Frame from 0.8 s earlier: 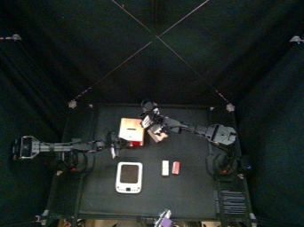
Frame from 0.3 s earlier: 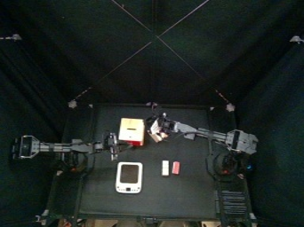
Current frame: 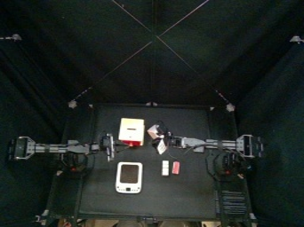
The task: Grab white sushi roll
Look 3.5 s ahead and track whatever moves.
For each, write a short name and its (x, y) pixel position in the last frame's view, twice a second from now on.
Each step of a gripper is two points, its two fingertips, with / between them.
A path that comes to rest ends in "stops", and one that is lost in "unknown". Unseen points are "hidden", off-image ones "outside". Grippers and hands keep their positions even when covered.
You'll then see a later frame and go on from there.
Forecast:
robot's left gripper: (128, 144)/(128, 151) (122, 144)/(123, 151) stops
robot's right gripper: (149, 142)/(149, 141) (160, 165)/(161, 164) (166, 167)/(167, 167) (165, 168)/(169, 166) (162, 169)/(170, 165) (161, 169)/(169, 165) stops

